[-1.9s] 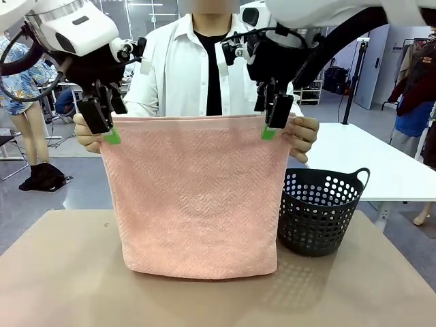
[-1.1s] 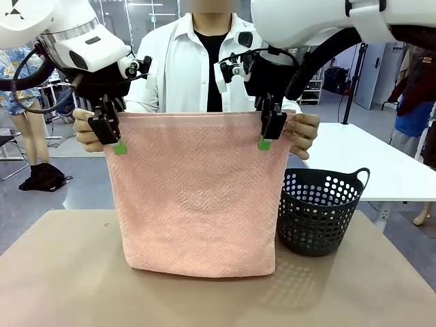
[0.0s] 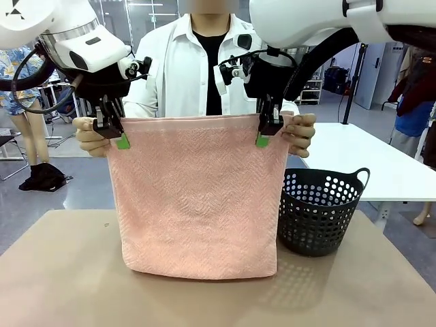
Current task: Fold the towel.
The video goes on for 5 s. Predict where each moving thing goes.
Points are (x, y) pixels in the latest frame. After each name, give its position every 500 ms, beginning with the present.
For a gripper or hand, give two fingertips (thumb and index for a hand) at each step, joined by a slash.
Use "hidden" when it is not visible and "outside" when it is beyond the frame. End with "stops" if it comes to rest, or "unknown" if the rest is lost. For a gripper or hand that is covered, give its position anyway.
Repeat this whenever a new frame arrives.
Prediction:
pink towel: (198, 194) (198, 193) (195, 182) (195, 168) (193, 166) (193, 158) (194, 155) (195, 158) (195, 157) (196, 156) (195, 152)
hand on the left: (104, 123)/(99, 127) (129, 181)/(139, 193) (153, 230)/(150, 248) (149, 197)/(146, 206) (136, 186)/(133, 200) (116, 140)/(109, 153) (97, 111)/(97, 125) (98, 118)/(105, 129) (99, 117)/(107, 129) (106, 119)/(109, 129) (106, 118)/(112, 128)
hand on the right: (286, 117)/(290, 121) (264, 174)/(260, 189) (247, 223)/(244, 237) (252, 194)/(251, 205) (253, 184)/(256, 197) (271, 136)/(278, 148) (283, 107)/(295, 117) (282, 109)/(280, 115) (282, 108)/(278, 116) (283, 113)/(282, 119) (280, 114)/(275, 122)
robot's left gripper: (126, 147)/(127, 146) (126, 147)/(127, 146) (126, 147)/(127, 146) (126, 147)/(127, 146) (126, 147)/(127, 146) (126, 147)/(127, 146) (126, 147)/(127, 146) (127, 147)/(127, 146) (127, 147)/(127, 146) (122, 152)/(127, 133) (112, 118)/(114, 93)
robot's right gripper: (260, 145)/(260, 146) (260, 145)/(260, 146) (260, 145)/(260, 146) (260, 145)/(260, 146) (260, 145)/(260, 146) (260, 145)/(260, 146) (260, 145)/(260, 146) (260, 144)/(260, 146) (260, 144)/(260, 146) (259, 134)/(264, 152) (270, 92)/(272, 112)

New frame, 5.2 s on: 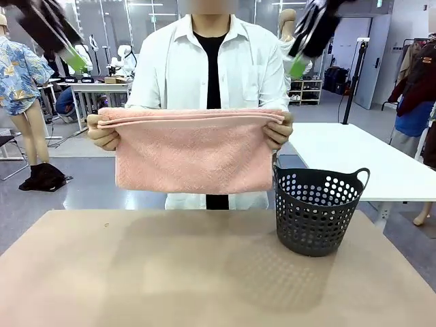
pink towel: (193, 150) (176, 195) (177, 244) (177, 240) (190, 240) (203, 239) (212, 242) (204, 261) (200, 269) stops
black perforated basket: (317, 210) (317, 210) (317, 210) (317, 210) (317, 210) (317, 210) (317, 210) (317, 210) (315, 209) (312, 207) (305, 197)
hand on the left: (104, 118)/(114, 129) (109, 181)/(99, 194) (126, 241)/(104, 253) (133, 233)/(112, 234) (158, 219)/(145, 224) (183, 205)/(179, 213) (197, 196)/(197, 205) (163, 203)/(159, 209) (154, 208)/(148, 213) (162, 210)/(155, 217) (183, 209)/(176, 217)
hand on the right: (278, 113)/(268, 123) (243, 182)/(251, 195) (234, 236)/(251, 251) (232, 225)/(244, 231) (231, 222)/(244, 229) (229, 218)/(243, 228) (227, 217)/(242, 229) (226, 232)/(239, 245) (238, 220)/(249, 232) (258, 191)/(268, 201) (275, 162)/(285, 168)
robot's left gripper: (83, 71)/(81, 46) outside outside outside outside outside outside outside outside outside (9, 163)/outside
robot's right gripper: (293, 60)/(293, 78) (410, 17)/(405, 29) outside outside stops

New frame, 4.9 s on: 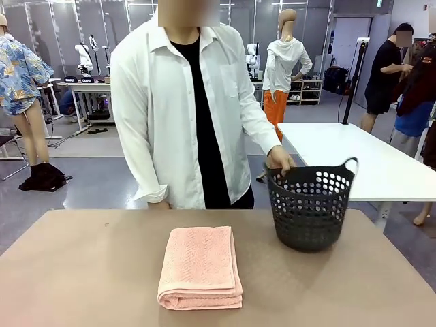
pink towel: (200, 269) (200, 269) (200, 269) (200, 269) (200, 269) (201, 269) (203, 269) (206, 268) (205, 267) (193, 266) (138, 262)
black perforated basket: (310, 206) (284, 163) (313, 132) (330, 130) (335, 131) stops
hand on the left: (168, 213)/(161, 220) (242, 193)/(236, 202) (310, 151)/(305, 158) (313, 128)/(313, 136) (284, 174)/(278, 181) (287, 179)/(276, 186) (285, 177)/(274, 184) (284, 175)/(273, 182) (282, 172)/(272, 179) (281, 166)/(271, 172) (285, 168)/(275, 175)
hand on the right: (275, 168)/(284, 175) (278, 138)/(286, 141) (288, 119)/(300, 118) (301, 116)/(311, 114) (306, 123)/(315, 121) outside outside outside outside outside outside
robot's left gripper: outside (75, 203)/(52, 208) (123, 230)/(101, 244) (147, 240)/(126, 259) (166, 244)/(148, 263) (175, 251)/(159, 271) (183, 255)/(171, 272) (186, 257)/(178, 269) (184, 261)/(183, 264) (172, 254)/(171, 256) (112, 240)/(111, 243)

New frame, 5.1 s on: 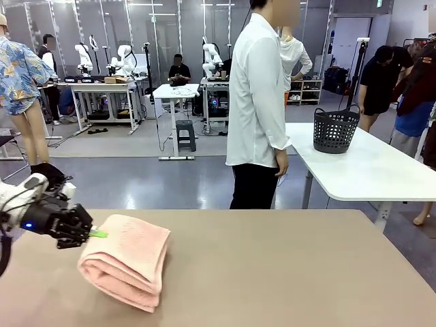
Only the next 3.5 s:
pink towel: (127, 261) (93, 265) (60, 269) (40, 272) stops
robot's left gripper: (108, 240)/(107, 243) (61, 245)/(60, 248) (18, 259)/(16, 262) (2, 253)/outside outside outside outside outside

